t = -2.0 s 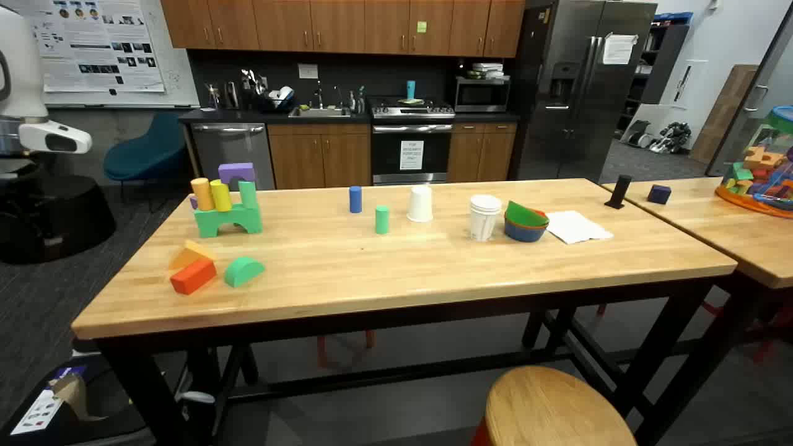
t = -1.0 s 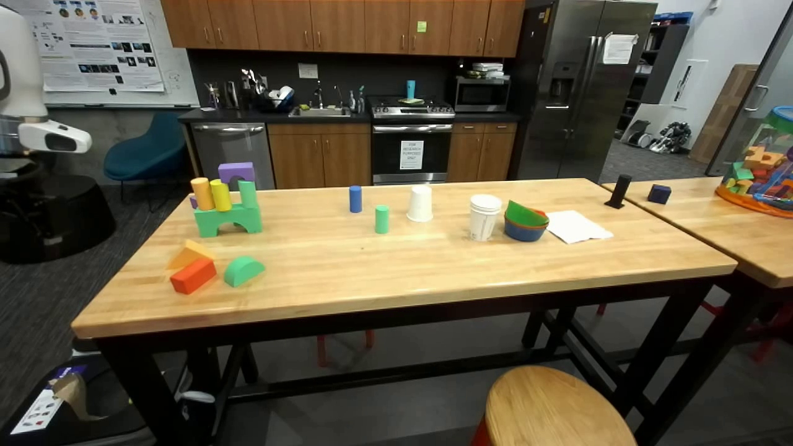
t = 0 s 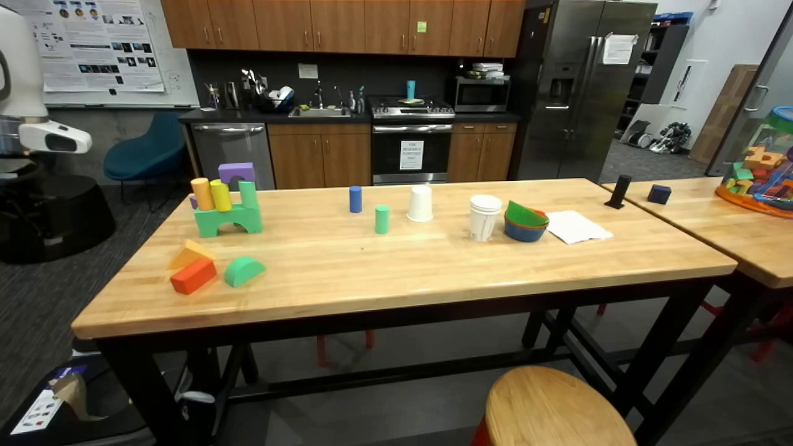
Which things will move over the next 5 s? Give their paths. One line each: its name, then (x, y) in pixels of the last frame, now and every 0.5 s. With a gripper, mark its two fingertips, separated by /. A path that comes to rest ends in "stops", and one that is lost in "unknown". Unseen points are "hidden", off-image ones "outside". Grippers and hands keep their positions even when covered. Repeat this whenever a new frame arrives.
gripper: (54, 260)/(7, 247) (54, 260)/(7, 247) (54, 260)/(7, 247) (54, 260)/(7, 247) (57, 264)/(10, 250) (79, 248)/(32, 237) (96, 220)/(50, 211) (89, 201)/(40, 194) (109, 191)/(64, 186) (118, 191)/(75, 188) (125, 176)/(83, 172)

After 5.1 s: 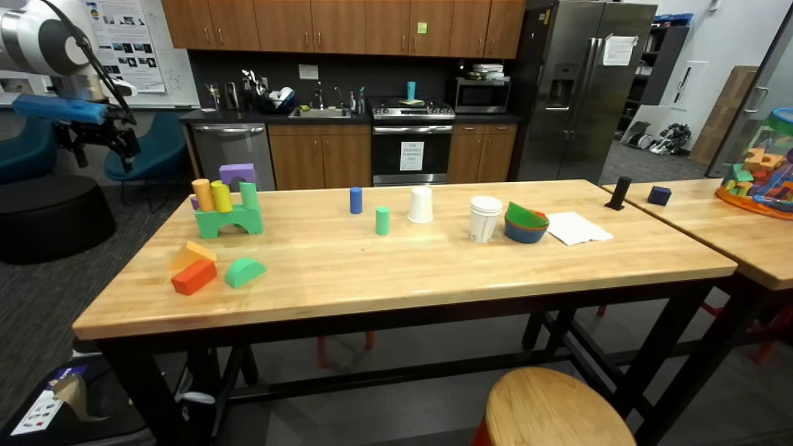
gripper: (129, 173)/(88, 169) (145, 174)/(104, 171) (156, 179)/(114, 177) (162, 178)/(121, 176) (163, 179)/(124, 176) (157, 177)/(117, 175) (157, 179)/(117, 177) (178, 176)/(142, 179) (209, 180)/(176, 184) (225, 176)/(194, 180) (229, 178)/(198, 183)

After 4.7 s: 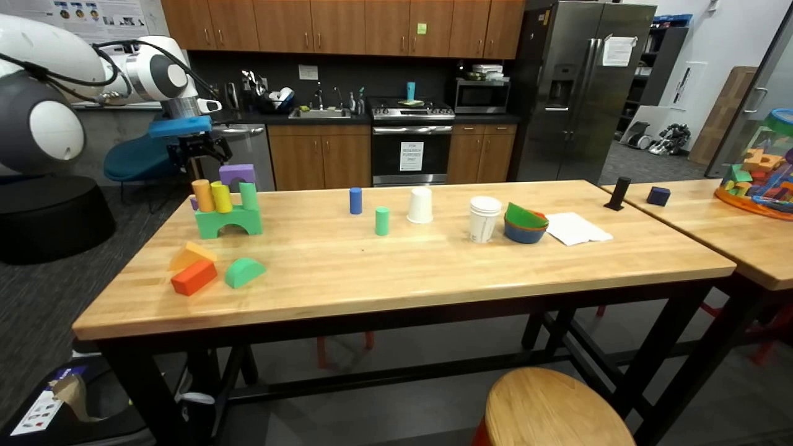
gripper: (226, 175)/(195, 180) (232, 180)/(199, 186) (232, 186)/(199, 191) (232, 190)/(199, 196) (235, 195)/(202, 200) (237, 196)/(204, 202) (234, 195)/(202, 201) (232, 199)/(199, 206) (234, 198)/(202, 205) (237, 197)/(205, 205) (243, 199)/(212, 207)

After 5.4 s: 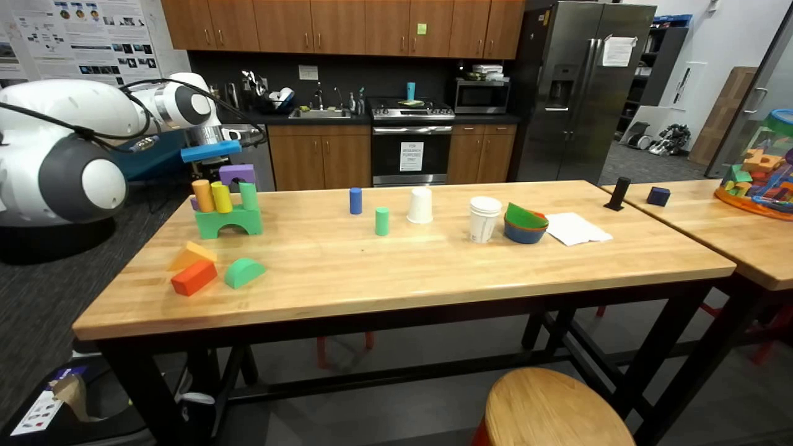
green rectangular block: hidden hidden hidden hidden hidden hidden hidden hidden hidden (216, 175) (193, 146)
gripper: (246, 199)/(215, 207) (247, 202)/(216, 210) (246, 203)/(215, 211) (248, 204)/(217, 212) (253, 205)/(223, 213) (257, 206)/(228, 213) (254, 209)/(227, 215) (247, 213)/(235, 216) (246, 210)/(233, 214) (230, 182)/(217, 186) (206, 143)/(192, 147)

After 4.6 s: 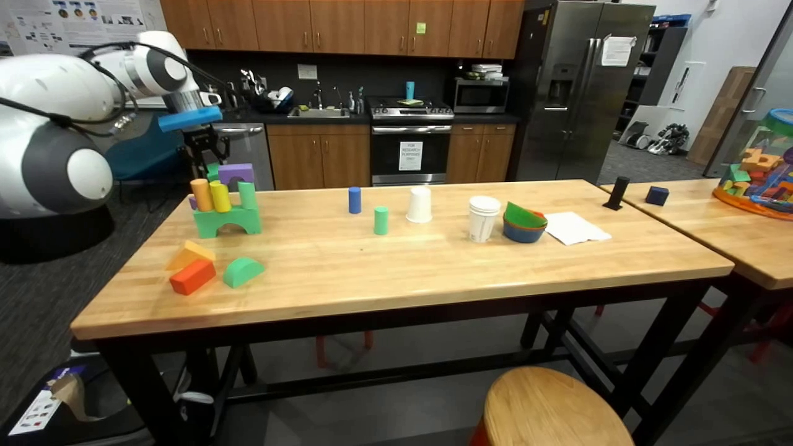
green rectangular block: (216, 175) (188, 139) (181, 113) (185, 93) (212, 93) (239, 96) stops
gripper: (227, 174)/(213, 178) (200, 137)/(186, 141) (185, 106)/(169, 110) (198, 90)/(182, 94) (228, 91)/(213, 94) (255, 95)/(239, 97) stops

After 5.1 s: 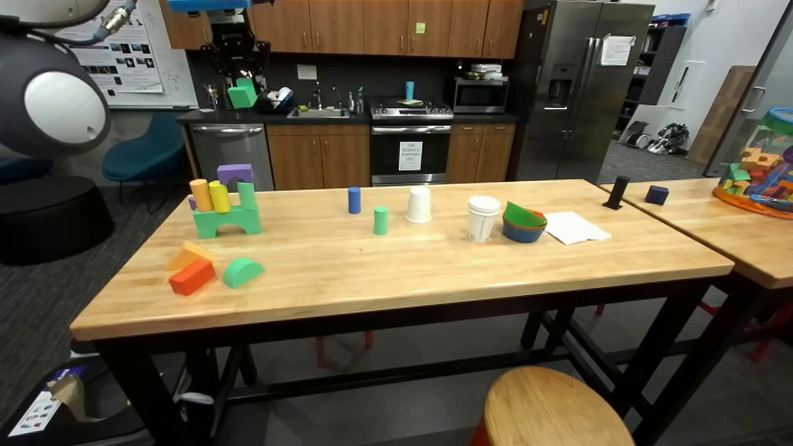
green rectangular block: (243, 95) (247, 88) (251, 80) (257, 92) (263, 117) (269, 142) (261, 141) (252, 131) (253, 131) (263, 121) (273, 111)
gripper: (259, 95)/(242, 96) (266, 79)/(249, 81) (268, 73)/(250, 75) (286, 101)/(269, 104) (302, 145)/(287, 147) (295, 162)/(279, 161) (269, 140)/(251, 139) (264, 136)/(245, 134) (264, 136)/(245, 135) (269, 136)/(250, 135) (284, 121)/(263, 118)

